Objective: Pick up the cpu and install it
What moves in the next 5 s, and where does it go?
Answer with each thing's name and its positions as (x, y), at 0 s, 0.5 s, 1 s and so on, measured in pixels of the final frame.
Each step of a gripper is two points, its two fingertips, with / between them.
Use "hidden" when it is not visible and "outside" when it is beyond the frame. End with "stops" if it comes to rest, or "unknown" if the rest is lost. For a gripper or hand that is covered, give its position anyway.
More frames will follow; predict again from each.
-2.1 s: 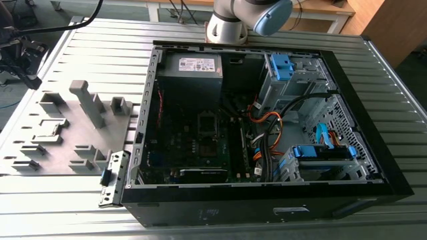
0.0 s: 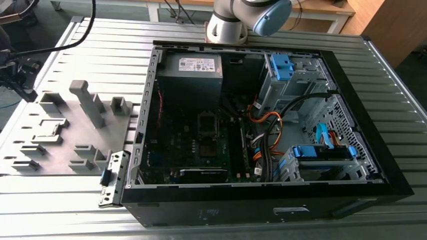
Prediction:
gripper: (37, 107)/(37, 107) (39, 111)/(38, 111) (41, 114)/(40, 114) (42, 117)/(42, 117) (41, 119)/(41, 119) (42, 122)/(41, 122) (42, 125)/(42, 125) (43, 128)/(43, 128) (45, 130)/(44, 130) (46, 131)/(46, 131) (48, 132)/(48, 132)

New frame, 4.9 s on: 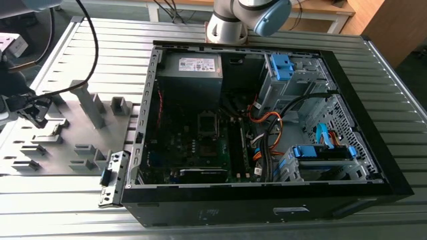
gripper: (48, 132)/(48, 132) (48, 132)/(48, 132) (50, 133)/(49, 133) (50, 134)/(50, 134) (51, 134)/(50, 134) (51, 134)/(51, 134) (51, 134)/(51, 134) (54, 134)/(48, 134) (59, 134)/(43, 134) (62, 134)/(40, 134) (63, 135)/(41, 135)

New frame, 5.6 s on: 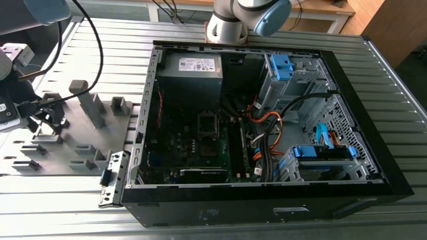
square silver CPU: (47, 129) (47, 129) (47, 129) (47, 129) (47, 129) (47, 129) (47, 129) (46, 128) (43, 126) (41, 124) (39, 121)
gripper: (64, 136)/(42, 136) (64, 136)/(42, 136) (64, 136)/(43, 136) (64, 136)/(43, 136) (64, 136)/(43, 136) (62, 137)/(46, 137) (62, 137)/(46, 137) (62, 137)/(46, 137) (60, 135)/(43, 135) (57, 132)/(40, 132) (54, 129)/(37, 129)

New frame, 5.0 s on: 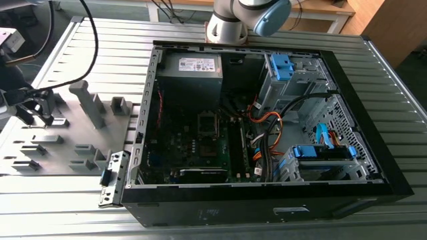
square silver CPU: (39, 121) (38, 120) (35, 118) (31, 114) (27, 109) (22, 104) (19, 101) (16, 98) (8, 91) (1, 83) hidden
gripper: (54, 129)/(37, 129) (53, 127)/(35, 127) (52, 127)/(34, 127) (48, 123)/(30, 123) (43, 118)/(25, 118) (37, 111)/(18, 111) (37, 111)/(17, 111) (34, 108)/(14, 108) (26, 100)/(5, 100) (18, 92)/outside (10, 84)/outside

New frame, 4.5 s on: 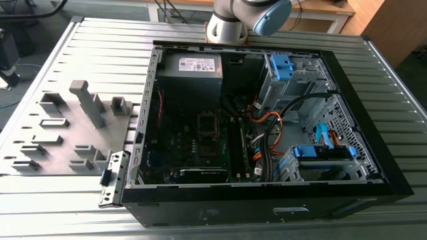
square silver CPU: (1, 83) hidden hidden hidden hidden hidden (14, 71) (24, 71) (37, 71) (49, 72) (60, 72)
gripper: (18, 92)/outside (10, 84)/outside (8, 81)/outside (8, 81)/outside (13, 81)/outside (21, 81)/outside (31, 81)/(8, 81) (42, 81)/(20, 81) (54, 81)/(31, 81) (65, 81)/(43, 81) (76, 81)/(54, 80)

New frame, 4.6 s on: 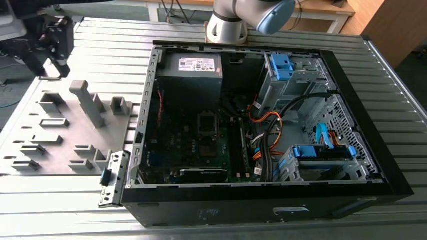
square silver CPU: (51, 72) (63, 72) (74, 73) (85, 73) (96, 74) (107, 74) (117, 74) (127, 75) (138, 76) (150, 76) (162, 77)
gripper: (67, 81)/(45, 81) (78, 81)/(56, 80) (90, 81)/(68, 80) (100, 80)/(78, 80) (111, 80)/(89, 80) (121, 80)/(99, 80) (131, 80)/(110, 80) (142, 80)/(120, 80) (152, 80)/(130, 80) (162, 80)/(141, 80) (174, 80)/(153, 80)

